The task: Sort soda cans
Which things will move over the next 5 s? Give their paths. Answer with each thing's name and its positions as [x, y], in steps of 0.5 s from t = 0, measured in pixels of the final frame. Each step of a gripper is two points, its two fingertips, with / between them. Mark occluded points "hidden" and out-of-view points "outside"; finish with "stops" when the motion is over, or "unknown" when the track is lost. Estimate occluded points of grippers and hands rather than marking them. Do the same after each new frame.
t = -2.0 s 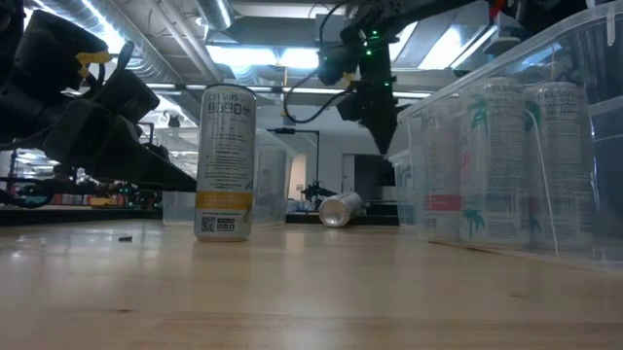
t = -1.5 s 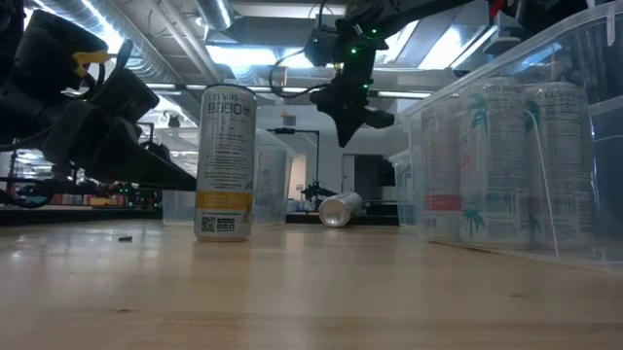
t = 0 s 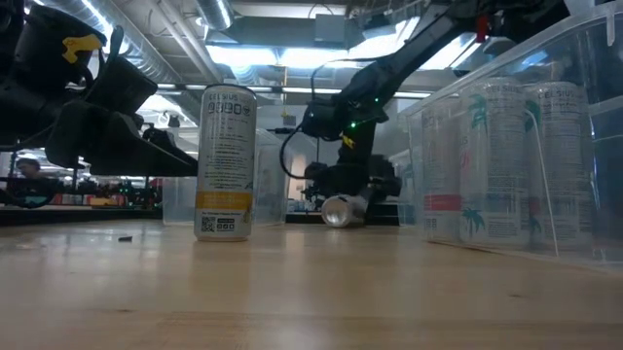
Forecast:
white Celsius can with silver ends: [344, 210] [344, 208] [343, 130] [345, 59] [303, 19] [256, 12] [208, 4] [180, 0] hidden [237, 61] [240, 124]
robot's left gripper: [208, 172]/[189, 172] [208, 172]/[189, 172] [208, 170]/[190, 167] [207, 126]/[191, 101] [207, 58]/[180, 2] [213, 8]/outside outside outside outside [233, 11]/[248, 1] [253, 87]/[268, 84]
robot's right gripper: [364, 217]/[332, 209] [361, 211]/[338, 206] [357, 145]/[332, 138] [354, 87]/[324, 70] [316, 56]/[280, 20] [220, 8]/outside [205, 3]/outside [206, 5]/outside outside [381, 47]/outside [405, 112]/[366, 36]

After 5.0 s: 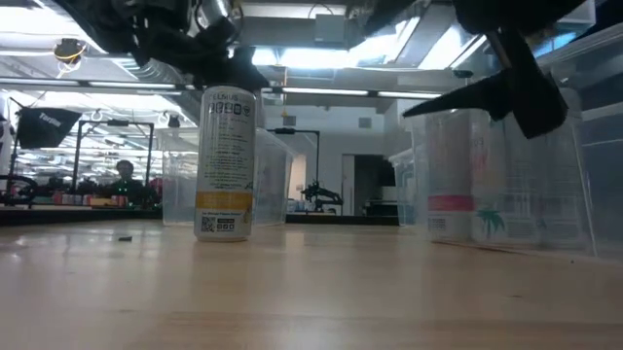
white Celsius can with silver ends: [240, 124] [240, 168] [238, 178] stops
white Celsius can with yellow band: [226, 162] [226, 162] [226, 162] [226, 162] [226, 162] [226, 162] [226, 162] [226, 162] [226, 162] [222, 148] [218, 119]
robot's left gripper: [253, 87]/[268, 84] [265, 128]/[279, 129] [265, 142]/[281, 143] [262, 133]/[279, 133] [250, 67]/[252, 49] [235, 52]/[214, 21] [241, 90]/[224, 69] [242, 112]/[227, 96] [247, 116]/[232, 100] [243, 114]/[231, 101] [237, 73]/[223, 53]
robot's right gripper: [405, 112]/[366, 36] [406, 121]/[364, 46] [406, 121]/[364, 45] [405, 121]/[363, 45] [404, 121]/[363, 45] [405, 125]/[362, 49] [408, 132]/[362, 56] [407, 131]/[361, 55] [407, 131]/[361, 55] [409, 134]/[361, 58] [414, 135]/[364, 57]

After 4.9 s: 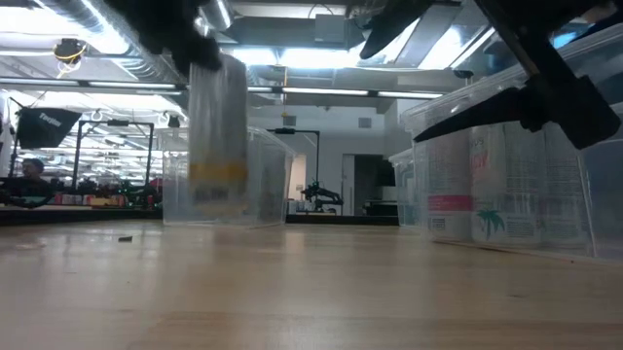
white Celsius can with silver ends: [237, 178] [237, 178] [237, 178] [237, 178] [237, 178] [235, 178] [235, 178] [235, 178] [234, 178] [225, 178] [207, 178]
white Celsius can with yellow band: [218, 133] [216, 60] [206, 45] [194, 108] [200, 157] [201, 175] [201, 176] [201, 176] [201, 176] [193, 176] [172, 175]
clear bin with yellow-banded cans: [229, 176] [229, 176] [229, 176] [229, 176] [228, 176] [223, 176] [223, 176] [223, 176] [222, 176] [212, 176] [187, 174]
robot's left gripper: [237, 89]/[222, 71] outside [194, 24]/[202, 19] [197, 78]/[206, 77] [202, 117]/[212, 118] [204, 135]/[215, 138] [204, 118]/[216, 122] [199, 110]/[189, 102] [202, 139]/[193, 141] [193, 163]/[192, 163] [165, 165]/[164, 166]
robot's right gripper: [413, 136]/[363, 58] [413, 134]/[364, 56] [412, 133]/[363, 55] [407, 128]/[361, 49] [407, 128]/[361, 50] [408, 147]/[364, 67] [409, 149]/[364, 69] [409, 149]/[364, 69] [408, 149]/[364, 68] [410, 152]/[364, 71] [411, 153]/[364, 73]

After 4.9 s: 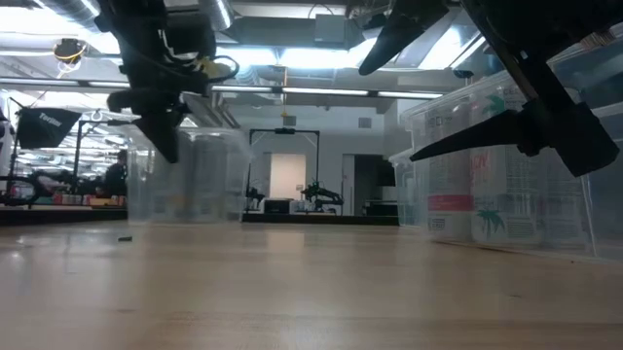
white Celsius can with yellow band: [174, 175] [164, 175] stops
clear bin with yellow-banded cans: [189, 174] [179, 173] stops
clear bin with pink and palm-print cans: [535, 157] [535, 157] [535, 157] [535, 157] [535, 157] [535, 157] [535, 157] [483, 157] [403, 163] [353, 171] [339, 177]
robot's left gripper: [173, 165]/[173, 165] [157, 164]/[155, 165] [166, 148]/[157, 150] [190, 75]/[181, 69] [176, 0]/outside [186, 12]/outside [192, 26]/[176, 5] stops
robot's right gripper: [411, 153]/[364, 73] [413, 157]/[364, 77] [413, 157]/[363, 77] [396, 56]/outside outside outside outside outside/[621, 88] [467, 114]/[458, 113] [369, 128]/[366, 127] [338, 151]/[336, 149]

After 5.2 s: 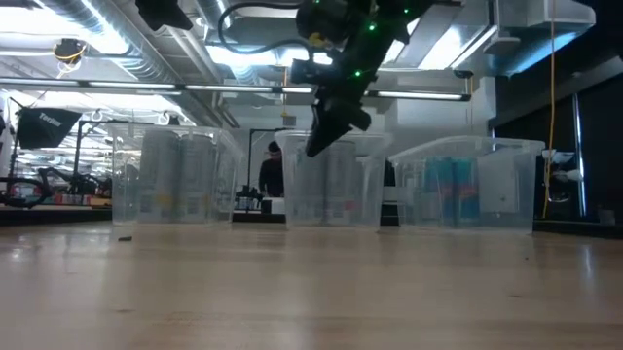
robot's left gripper: [192, 28]/[179, 4] [191, 29]/[180, 4] [192, 27]/[179, 5] outside [181, 38]/[180, 37] [171, 82]/[170, 81] [154, 78]/[152, 77] [155, 91]/[154, 90] [162, 87]/[162, 86] [166, 91]/[166, 91] [166, 91]/[166, 90]
robot's right gripper: [313, 154]/[312, 152] [313, 156]/[309, 148] [312, 85]/[303, 75] [360, 44]/[357, 42] [411, 71]/[409, 67] [438, 89]/[435, 85] [467, 106]/[465, 101] [474, 118]/[472, 113] [488, 94]/[487, 89] stops

